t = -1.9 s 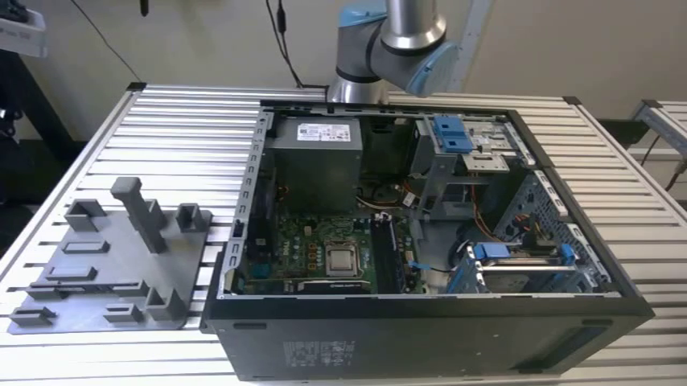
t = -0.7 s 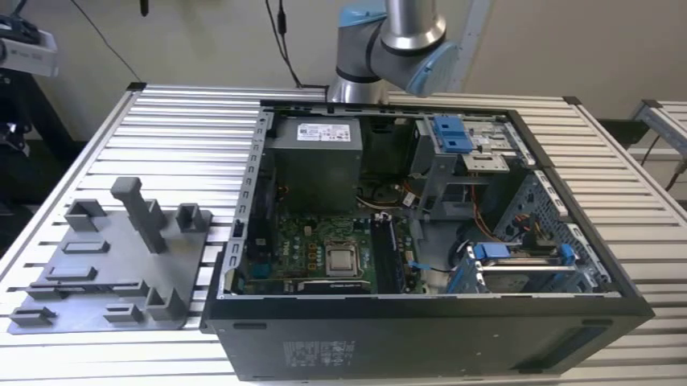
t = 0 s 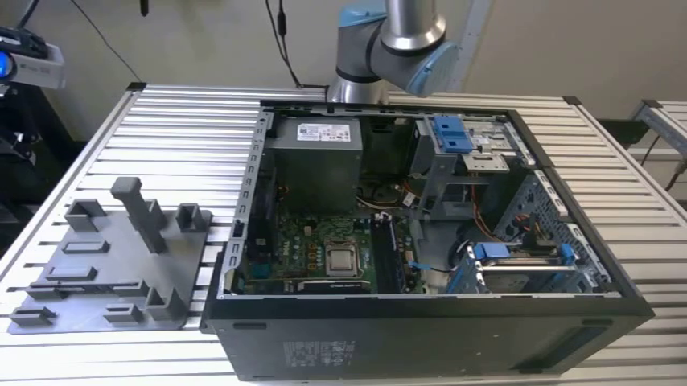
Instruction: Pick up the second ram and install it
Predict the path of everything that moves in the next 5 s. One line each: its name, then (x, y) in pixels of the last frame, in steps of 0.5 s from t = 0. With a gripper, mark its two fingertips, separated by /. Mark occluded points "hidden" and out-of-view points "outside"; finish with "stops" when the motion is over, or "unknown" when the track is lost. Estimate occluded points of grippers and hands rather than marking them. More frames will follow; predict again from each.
gripper: (34, 187)/(13, 220) (38, 192)/(18, 225) (41, 196)/(21, 228) (45, 199)/(25, 231) (48, 203)/(28, 235) (50, 207)/(32, 239) (53, 211)/(35, 243) (56, 214)/(38, 246) (58, 218)/(41, 250) (60, 221)/(43, 253) (62, 225)/(46, 256)

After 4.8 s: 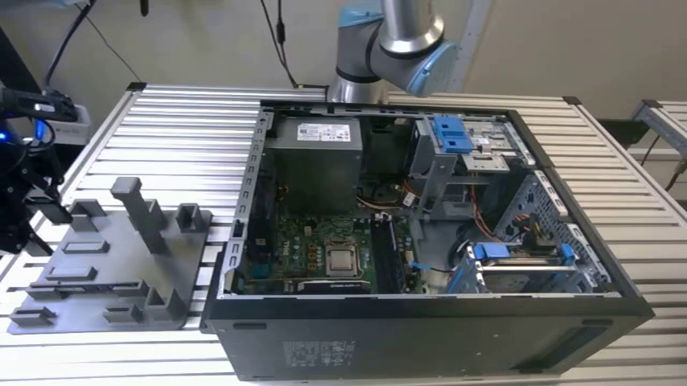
gripper: (61, 223)/(45, 255) (63, 227)/(47, 258) (65, 230)/(49, 261) (67, 232)/(52, 264) (69, 236)/(55, 267) (71, 240)/(57, 271) (71, 247)/(58, 278) (73, 251)/(61, 282) (77, 255)/(65, 286) (80, 259)/(68, 290) (82, 263)/(72, 293)

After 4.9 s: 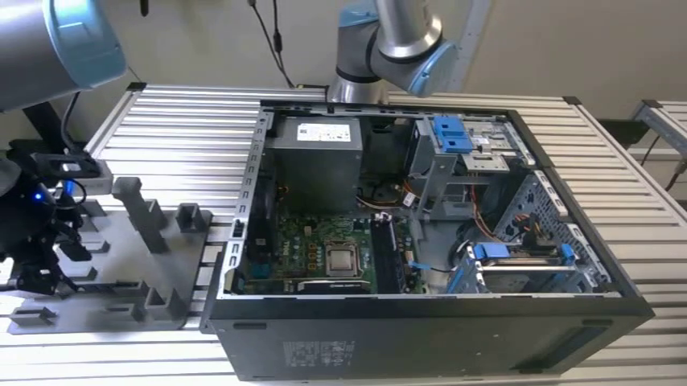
gripper: (82, 262)/(71, 293) (84, 265)/(74, 296) (86, 268)/(76, 299) (87, 271)/(77, 301) (87, 271)/(77, 301) (87, 272)/(77, 301) (86, 279)/(80, 295) (85, 282)/(82, 292) stops

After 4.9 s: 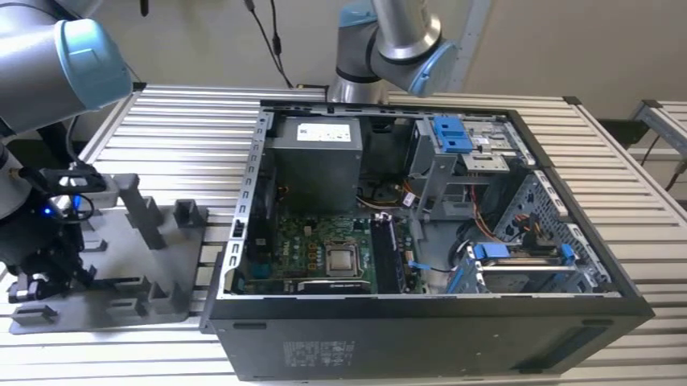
RAM stick: (86, 286) (86, 286) (84, 285) (82, 284) (79, 282) (77, 280) (75, 277) (74, 274) (72, 272) (70, 271) (68, 268)
gripper: (83, 285)/(83, 288) (83, 285)/(83, 288) (83, 285)/(82, 287) (81, 283)/(80, 286) (79, 281)/(78, 283) (77, 279)/(76, 281) (75, 276)/(74, 279) (73, 274)/(72, 277) (71, 272)/(70, 275) (69, 270)/(68, 273) (66, 268)/(66, 270)

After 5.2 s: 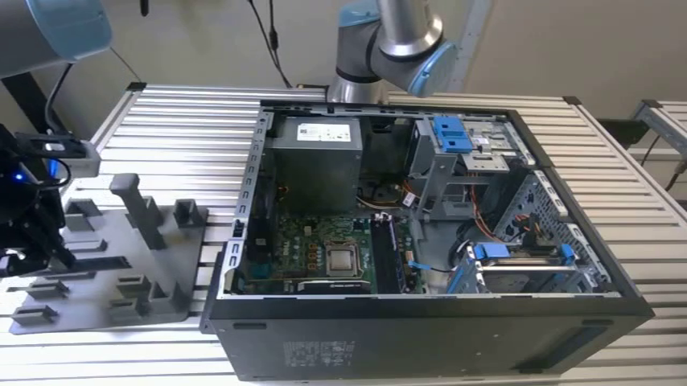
RAM stick: (68, 267) (66, 263) (65, 260) (63, 258) (62, 258) (61, 257) (60, 254) (56, 251) (53, 247) (50, 242) (46, 238)
gripper: (65, 267)/(64, 269) (62, 263)/(61, 266) (60, 261)/(59, 263) (58, 259)/(57, 261) (57, 257)/(55, 260) (56, 256)/(55, 259) (54, 254)/(52, 257) (51, 251)/(49, 253) (47, 246)/(45, 249) (43, 242)/(41, 245) (38, 237)/(37, 240)

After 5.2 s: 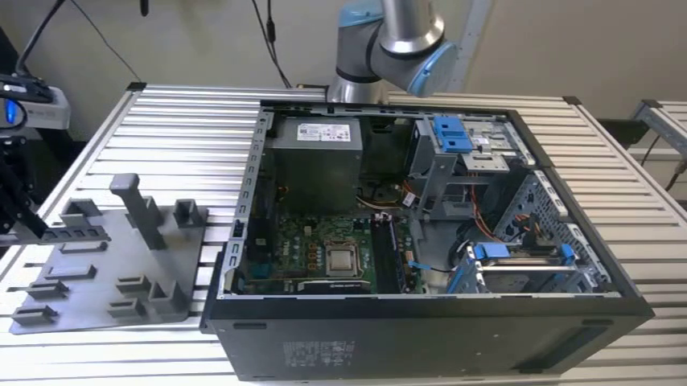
RAM stick: (45, 236) (43, 233) (38, 227) (35, 219) (32, 211) (23, 204) (15, 197) (9, 189) (6, 185) stops
gripper: (36, 235)/(35, 238) (33, 232)/(32, 235) (28, 226)/(27, 229) (21, 219)/(20, 222) (13, 211)/(12, 214) (7, 203)/(5, 206) outside outside outside stops

